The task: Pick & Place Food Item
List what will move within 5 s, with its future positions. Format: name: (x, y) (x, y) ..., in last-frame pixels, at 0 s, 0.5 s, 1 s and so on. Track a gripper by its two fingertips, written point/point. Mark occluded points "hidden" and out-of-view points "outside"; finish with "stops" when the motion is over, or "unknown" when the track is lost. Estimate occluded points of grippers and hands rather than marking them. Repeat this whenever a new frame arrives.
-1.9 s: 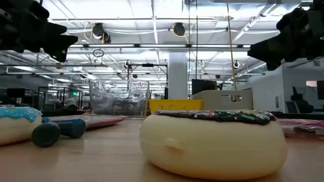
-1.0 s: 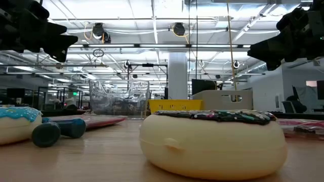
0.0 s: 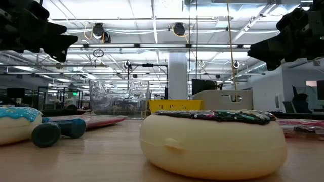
red microwave popcorn bag: (303, 127) (303, 127) (303, 127) (303, 127) (303, 127) (303, 127) (303, 127) (302, 127) (301, 125) (300, 123) (292, 116)
robot's right gripper: (252, 56)/(249, 60) (252, 56)/(249, 60) (251, 41)/(249, 49) (268, 13)/(262, 24) outside (256, 30)/(248, 42) (268, 40)/(248, 52) (301, 96)/(298, 96) (305, 113)/(303, 112) (306, 114)/(306, 114) (294, 98)/(294, 98)

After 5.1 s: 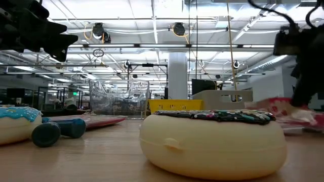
red microwave popcorn bag: (290, 115) (261, 65) (246, 67) (230, 69) (221, 76) (221, 89) hidden hidden hidden hidden hidden
robot's right gripper: (288, 91)/(288, 91) (258, 48)/(258, 48) (237, 7)/(237, 7) (229, 24)/(229, 24) (227, 58)/(227, 58) (231, 74)/(231, 74) (231, 75)/(231, 74) (227, 69)/(228, 66) (216, 22)/(217, 26) outside outside/(250, 5)

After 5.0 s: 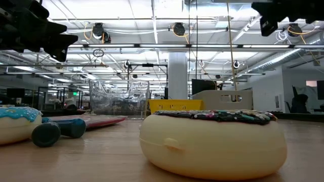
red microwave popcorn bag: (85, 121) (85, 121) (85, 121) (85, 121) (85, 121) (85, 121) (85, 121) (86, 121) (87, 121) (95, 89) (128, 45)
robot's left gripper: (77, 38)/(67, 29) (77, 38)/(67, 29) (78, 30)/(67, 19) (82, 33)/(75, 18) (72, 89)/(74, 78) (73, 114)/(81, 107) (83, 121)/(91, 114) (85, 122)/(91, 116) (91, 115)/(91, 115) (109, 52)/(109, 52) (118, 6)/(118, 6)
robot's right gripper: outside/(250, 5) (265, 5)/(257, 12) (266, 17)/(258, 23) (257, 34)/(251, 39) (250, 32)/(247, 36) (249, 31)/(246, 36) (249, 31)/(246, 35) (249, 31)/(246, 35) (249, 31)/(246, 35) (249, 31)/(246, 35) (247, 30)/(244, 34)

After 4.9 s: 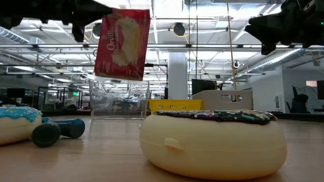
red microwave popcorn bag: (123, 44) (148, 45) (163, 41) (161, 44) (161, 45) (160, 45) (173, 41) (193, 52) (204, 63) (210, 66) (216, 69)
robot's left gripper: (113, 9)/(113, 9) (144, 7)/(144, 7) (155, 5)/(155, 5) (155, 9)/(155, 9) (155, 10)/(155, 10) (155, 8)/(155, 8) outside outside stops
robot's right gripper: (248, 28)/(245, 32) (240, 28)/(237, 33) (211, 23)/(209, 30) (189, 15)/(189, 25) (187, 19)/(187, 25) (187, 23)/(187, 24) (195, 19)/(195, 19) (212, 33)/(212, 33) (219, 41)/(219, 41) (227, 46)/(227, 46) (229, 43)/(229, 43)

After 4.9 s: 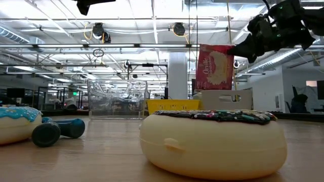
red microwave popcorn bag: (215, 69) (221, 72) (228, 74) (226, 82) (222, 92) (220, 97) hidden hidden hidden hidden hidden
robot's left gripper: outside outside outside outside outside outside outside outside outside (138, 60)/(146, 36) (141, 111)/(159, 90)
robot's right gripper: (229, 46)/(229, 46) (236, 49)/(236, 49) (239, 52)/(239, 52) (236, 61)/(236, 61) (233, 63)/(233, 65) (226, 51)/(228, 55) (232, 12)/(225, 22) outside/(241, 2) outside stops

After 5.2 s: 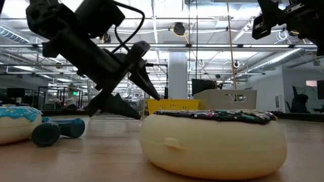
red microwave popcorn bag: hidden hidden hidden hidden (198, 73) (185, 34) (183, 31) (180, 37) (179, 39) (185, 40) (189, 35)
robot's left gripper: (141, 116)/(159, 98) (151, 121)/(169, 106) (161, 120)/(177, 106) (179, 105)/(181, 102) (182, 30)/(182, 30) outside outside outside outside outside outside
robot's right gripper: outside outside outside outside outside (245, 1)/(234, 14) outside/(203, 11) (201, 0)/(196, 11) (200, 5)/(200, 5) (201, 6)/(201, 6) (212, 0)/(212, 0)

